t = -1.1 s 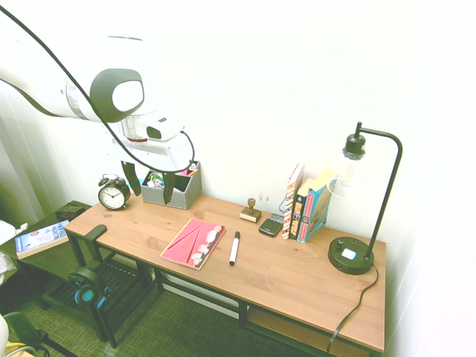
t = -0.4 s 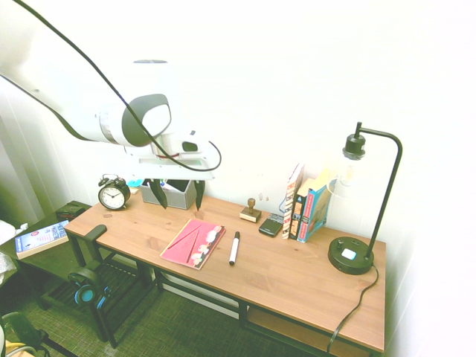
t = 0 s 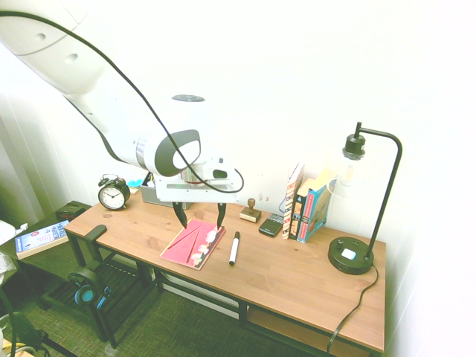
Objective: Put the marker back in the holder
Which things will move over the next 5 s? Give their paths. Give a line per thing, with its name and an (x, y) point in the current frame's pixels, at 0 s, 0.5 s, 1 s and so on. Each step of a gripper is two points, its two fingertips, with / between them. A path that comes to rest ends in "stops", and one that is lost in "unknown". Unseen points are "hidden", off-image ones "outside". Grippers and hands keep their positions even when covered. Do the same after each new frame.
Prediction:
white marker with black cap: (234, 248) (234, 248) (234, 248) (233, 248) (227, 243) (203, 207) (185, 193) (168, 179) (158, 176) (166, 184) (170, 186)
gripper: (219, 228)/(190, 226) (237, 250)/(209, 248) (242, 253)/(217, 250) (236, 250)/(222, 248) (229, 251)/(227, 251) (201, 211)/(199, 210) (134, 164)/(132, 163) (145, 165)/(144, 163) (157, 175)/(157, 173) (161, 178)/(161, 176) (164, 181)/(163, 173)

